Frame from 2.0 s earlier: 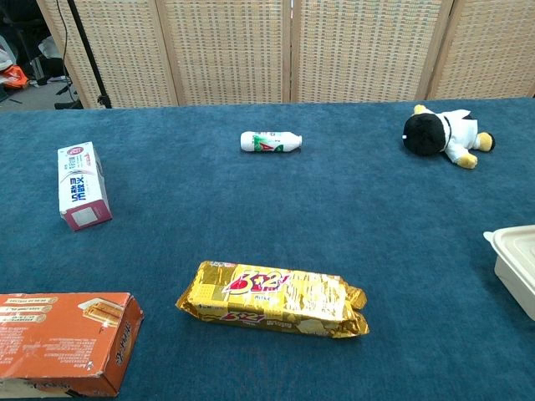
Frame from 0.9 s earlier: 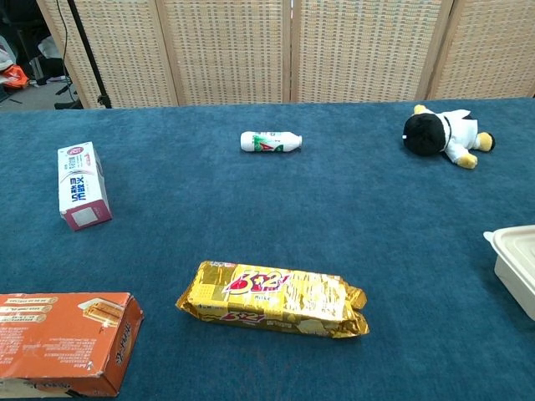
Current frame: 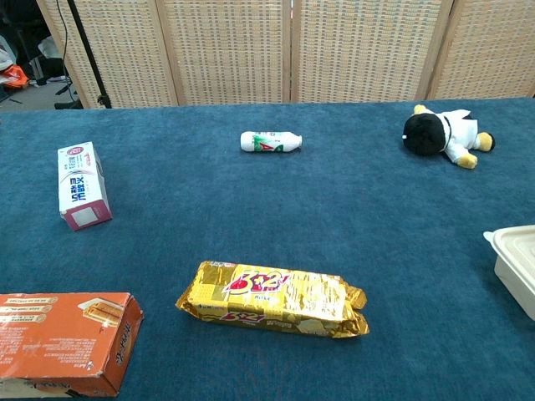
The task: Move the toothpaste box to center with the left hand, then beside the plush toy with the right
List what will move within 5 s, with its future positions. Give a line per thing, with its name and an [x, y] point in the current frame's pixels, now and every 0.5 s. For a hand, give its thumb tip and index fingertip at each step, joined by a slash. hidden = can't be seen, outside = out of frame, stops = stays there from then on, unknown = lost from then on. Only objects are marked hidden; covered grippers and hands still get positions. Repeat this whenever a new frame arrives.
white and pink toothpaste box: [84, 185] [84, 185] [84, 185] [84, 185] [84, 185] [84, 185] [84, 185] [84, 185] [84, 185] [88, 186] [108, 191]
left robot hand: outside [0, 134]/[4, 105] [17, 137]/[27, 100] [49, 140]/[54, 107] [64, 156]/[63, 125] [52, 153]/[45, 130] [59, 152]/[51, 135] [64, 156]/[54, 138] [64, 163]/[52, 146] [82, 165]/[70, 147] [118, 170]/[106, 149]

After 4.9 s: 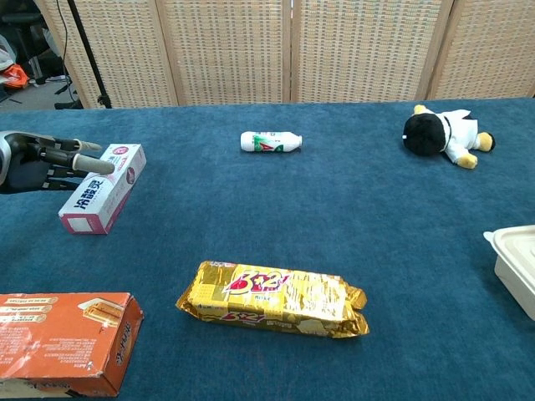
white and pink toothpaste box: [104, 189] [121, 201] [127, 210] [133, 213] [151, 211] [175, 208] [196, 202] [221, 203] [244, 203] [262, 201] [283, 200]
left robot hand: [114, 169]/[101, 148] [136, 177]/[124, 156] [140, 173]/[128, 162] [146, 164]/[131, 161] [169, 166]/[153, 162] [198, 161]/[175, 155] [222, 150]/[198, 146] [251, 151]/[225, 146] [279, 149]/[250, 143] [301, 148]/[270, 141] [326, 146]/[287, 138]

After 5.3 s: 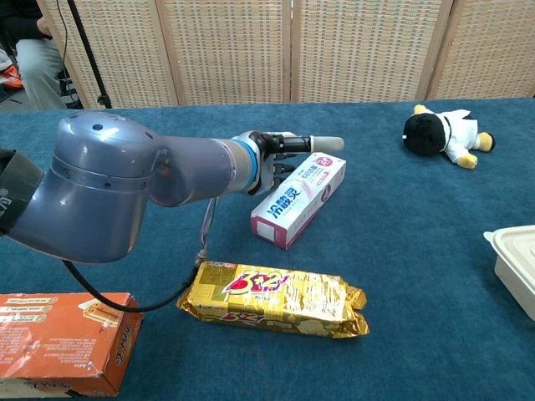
left robot hand: [343, 145]/[296, 135] [287, 132]/[259, 96] [165, 138]/[170, 56] [62, 158]/[89, 61] [13, 159]/[33, 71] [1, 133]/[0, 71] outside outside outside [6, 144]/[0, 126] [9, 146]/[0, 128]
right robot hand: outside outside outside outside outside [520, 192]/[482, 123] [442, 172]/[382, 110] [353, 166]/[296, 130] [298, 165]/[247, 142] [283, 196]/[237, 171] [265, 203]/[211, 169]

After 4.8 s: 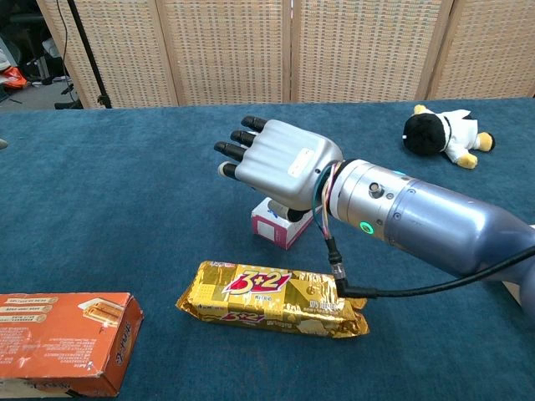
white and pink toothpaste box: [300, 200] [300, 200] [300, 200] [303, 198] [308, 195] [308, 195] [308, 195] [308, 195] [313, 193] [337, 181] [353, 174]
left robot hand: [8, 145]/[0, 127] [11, 148]/[0, 130] [13, 150]/[0, 134] [20, 155]/[0, 142] [23, 155]/[0, 144] [24, 154]/[0, 144] [23, 152]/[0, 144] [25, 152]/[0, 144] [26, 152]/[0, 144] [29, 154]/[0, 146] [30, 155]/[0, 148]
right robot hand: [269, 204]/[220, 171] [258, 203]/[199, 165] [248, 205]/[194, 155] [255, 201]/[213, 164] [263, 194]/[226, 155] [254, 194]/[208, 141] [232, 207]/[186, 150] [249, 213]/[206, 158] [262, 213]/[223, 160] [289, 198]/[256, 146] [307, 188]/[274, 136]

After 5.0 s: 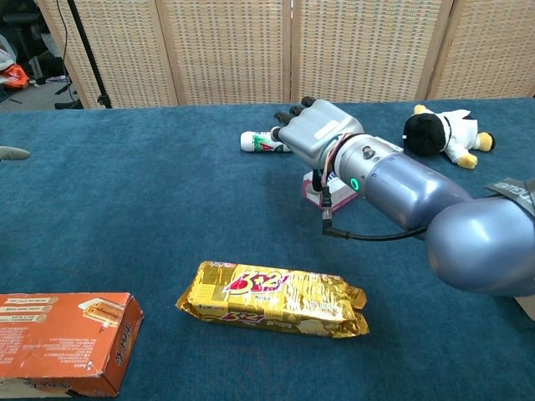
white and pink toothpaste box: [352, 174] [364, 171] [364, 172] [364, 172] [364, 172] [364, 172] [367, 172] [376, 171] stops
right robot hand: [306, 188]/[273, 136] [322, 182]/[285, 132] [313, 164]/[272, 126] [318, 165]/[269, 138] [329, 167]/[281, 154] [339, 169]/[297, 161] [351, 171]/[312, 165] [370, 167]/[332, 163] [373, 166]/[335, 161] [371, 160]/[334, 156] [382, 158]/[345, 154]

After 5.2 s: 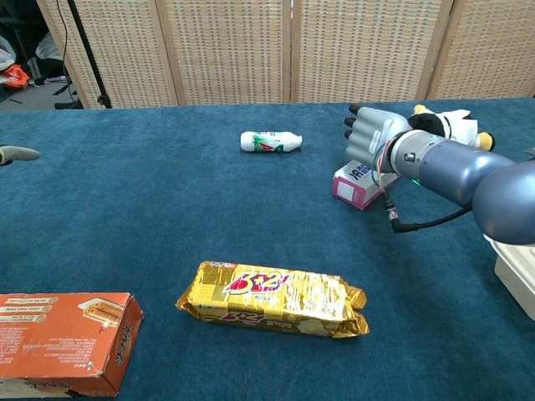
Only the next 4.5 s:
white and pink toothpaste box: [380, 171] [392, 174] [406, 176] [417, 177] [422, 177] [423, 176] [423, 176] [427, 177] [443, 179] [471, 183]
left robot hand: [39, 155]/[7, 149] [39, 153]/[7, 147] [39, 150]/[6, 145] [37, 147]/[5, 142] [36, 146]/[3, 141] [34, 145]/[2, 140] stops
right robot hand: [389, 158]/[352, 154] [409, 156]/[373, 152] [438, 158]/[402, 155] [463, 161]/[428, 156] [460, 156]/[425, 149] [442, 146]/[405, 139] [388, 155]/[350, 148] [382, 171]/[344, 164] [401, 178]/[364, 169] [428, 179]/[391, 169]

